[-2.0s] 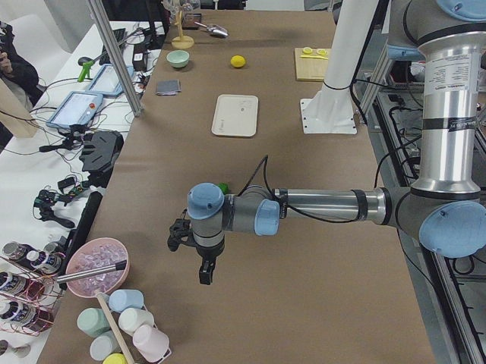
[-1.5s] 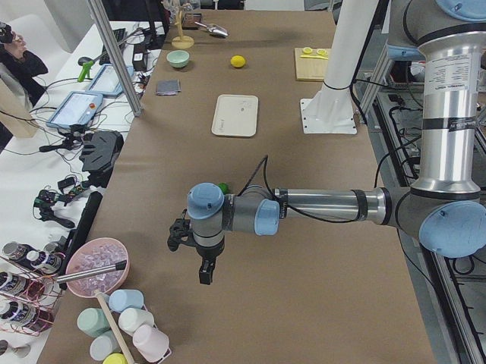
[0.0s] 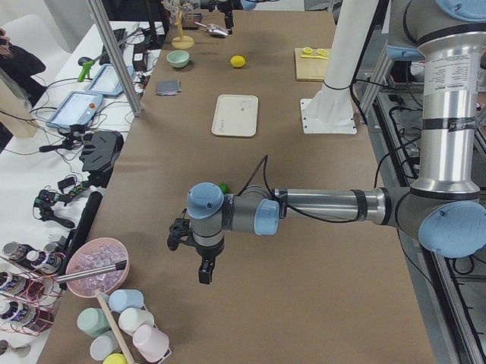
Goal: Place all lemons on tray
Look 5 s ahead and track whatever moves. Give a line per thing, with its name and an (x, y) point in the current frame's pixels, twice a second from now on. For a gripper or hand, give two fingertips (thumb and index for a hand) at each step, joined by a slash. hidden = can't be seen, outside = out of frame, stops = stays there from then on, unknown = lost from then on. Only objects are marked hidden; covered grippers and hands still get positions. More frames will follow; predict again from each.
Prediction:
yellow lemon: (238, 61) (238, 61) (238, 61) (238, 61) (238, 61) (238, 61) (238, 61) (238, 61) (233, 61) (231, 66) (233, 77)
green lime: (221, 190) (221, 190) (221, 190) (221, 190) (221, 190) (221, 190) (221, 190) (221, 190) (221, 190) (220, 185) (218, 177)
robot's left gripper: (208, 280)/(215, 253) (208, 280)/(215, 253) (203, 264)/(209, 238) (198, 235)/(203, 212) (203, 211)/(206, 191) (207, 197)/(209, 179) (215, 192)/(216, 174) (218, 195)/(219, 178) (219, 198)/(220, 181) (220, 200)/(220, 183) (222, 195)/(222, 184)
robot's right gripper: (231, 33)/(232, 26) (232, 46)/(233, 39) (236, 55)/(236, 48) (237, 57)/(237, 50) (236, 58)/(236, 51) (236, 59)/(235, 52) (236, 62)/(235, 55) (236, 63)/(235, 58) (231, 61)/(231, 56) (225, 64)/(226, 60) (225, 77)/(226, 73)

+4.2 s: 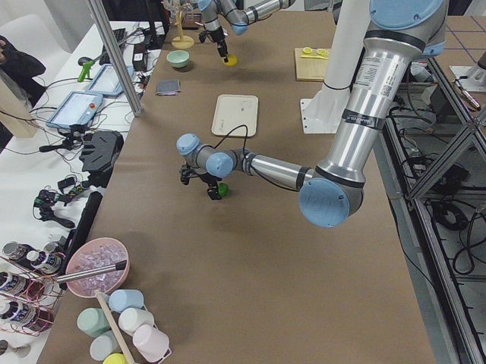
yellow lemon: (230, 60) (232, 71) (233, 82) (235, 90) (235, 92) hidden hidden hidden (233, 97) stops
green lime: (221, 190) (219, 182) (217, 173) (217, 161) (224, 138) (230, 124) (233, 119) stops
person's hand: (2, 53)/(0, 52) outside outside outside outside outside outside outside (4, 44)/(0, 43) (8, 41)/(2, 39) (11, 38)/(5, 35)
robot's left gripper: (219, 199)/(220, 182) (220, 200)/(220, 184) (219, 191)/(219, 179) (212, 167)/(213, 155) (220, 142)/(223, 131) (229, 128)/(233, 119) (230, 124)/(235, 115) (231, 125)/(237, 112) (217, 135)/(223, 120) (197, 157)/(202, 141) (192, 192)/(198, 177)
robot's right gripper: (227, 61)/(228, 57) (225, 69)/(226, 66) (227, 83)/(228, 79) (232, 93)/(231, 88) (232, 95)/(231, 91) (232, 96)/(232, 91) (230, 95)/(230, 88) (219, 83)/(220, 77) (221, 63)/(222, 59) (234, 49)/(232, 45) (239, 32)/(236, 27)

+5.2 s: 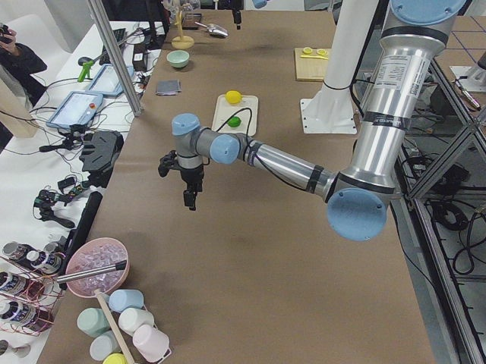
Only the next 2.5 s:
person's hand: (12, 36)/(5, 33) (11, 39)/(4, 36) (9, 44)/(2, 42) (5, 53)/(1, 54) stops
robot's left gripper: (193, 211)/(200, 194) (203, 240)/(206, 219) (204, 253)/(206, 229) (214, 276)/(217, 249) stops
robot's right gripper: (238, 27)/(235, 21) (234, 16)/(233, 9) (232, 6)/outside (234, 3)/outside stops

